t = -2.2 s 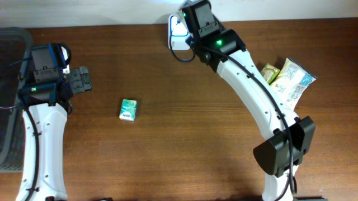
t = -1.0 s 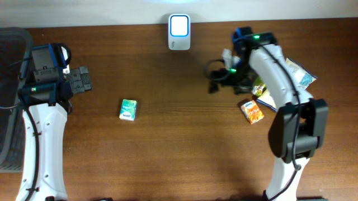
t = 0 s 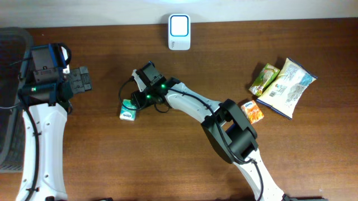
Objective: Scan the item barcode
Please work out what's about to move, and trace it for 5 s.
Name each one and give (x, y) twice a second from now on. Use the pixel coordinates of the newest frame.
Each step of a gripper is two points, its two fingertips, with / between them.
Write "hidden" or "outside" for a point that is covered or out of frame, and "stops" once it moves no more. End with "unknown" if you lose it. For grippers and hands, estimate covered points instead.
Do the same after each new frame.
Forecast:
teal tissue pack: (128, 110) (133, 112) (153, 116) (171, 118) (177, 112) (184, 105) (186, 103) (185, 104) (183, 100) (182, 90) (197, 68)
robot's right gripper: (130, 103)/(138, 99) (139, 105)/(139, 105) (177, 114)/(186, 110) (153, 138)/(158, 131) (160, 105)/(170, 100) (189, 88)/(200, 87) (190, 107)/(196, 105) (189, 106)/(189, 106) (183, 107)/(187, 107) (180, 110)/(181, 110) (204, 68)/(204, 68)

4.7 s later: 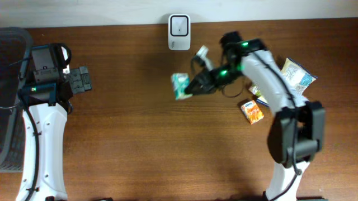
teal tissue pack: (181, 86) (208, 56) (195, 68) hidden hidden hidden hidden hidden (236, 84) (241, 91) (241, 91)
robot's right gripper: (186, 89)/(186, 89) (209, 65)/(209, 65) (196, 76)/(196, 76) (186, 7)/(186, 7) (188, 21)/(188, 21) (187, 24)/(188, 24) (187, 26)/(187, 26) (208, 48)/(209, 48) (239, 88)/(242, 88) (236, 79)/(259, 79) (266, 80)/(305, 76)

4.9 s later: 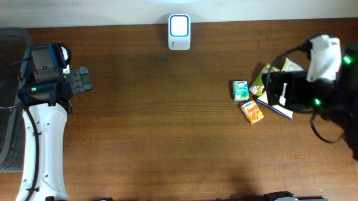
robot's left gripper: (46, 83)/(80, 77) (46, 83)/(80, 77) (46, 83)/(80, 77) (46, 83)/(80, 77) (46, 83)/(80, 77) (46, 83)/(80, 77) (46, 83)/(80, 77) (46, 83)/(80, 77) (50, 88)/(83, 82) (62, 100)/(97, 97) (87, 123)/(118, 126)
robot's right gripper: (262, 76)/(300, 72) (269, 84)/(309, 79) (279, 102)/(320, 97) (273, 116)/(311, 110) (255, 117)/(287, 110) (239, 126)/(267, 118) stops

